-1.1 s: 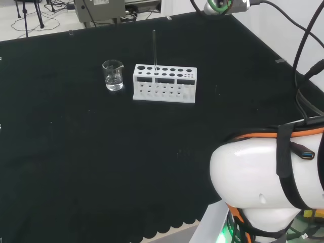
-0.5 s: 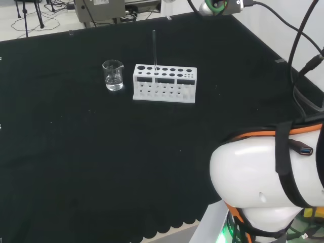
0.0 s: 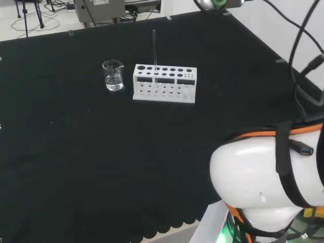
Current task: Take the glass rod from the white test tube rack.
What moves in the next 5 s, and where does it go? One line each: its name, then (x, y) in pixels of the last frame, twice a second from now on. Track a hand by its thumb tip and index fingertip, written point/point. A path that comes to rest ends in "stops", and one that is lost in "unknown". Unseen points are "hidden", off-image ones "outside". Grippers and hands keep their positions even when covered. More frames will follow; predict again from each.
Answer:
white and black robot hand: outside outside outside outside outside (147, 9)/(139, 11) (151, 18)/(143, 21) (153, 28)/(146, 31) (152, 34)/(146, 38) (152, 37)/(146, 41) (155, 41)/(149, 45)

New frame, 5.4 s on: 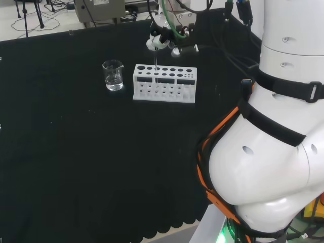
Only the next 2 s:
clear glass rod: (156, 61) (156, 56) (156, 50) (155, 37) (153, 23)
white and black robot hand: (157, 44)/(152, 48) (158, 35)/(153, 38) (158, 30)/(153, 33) (156, 16)/(151, 19) (154, 3)/(149, 5)

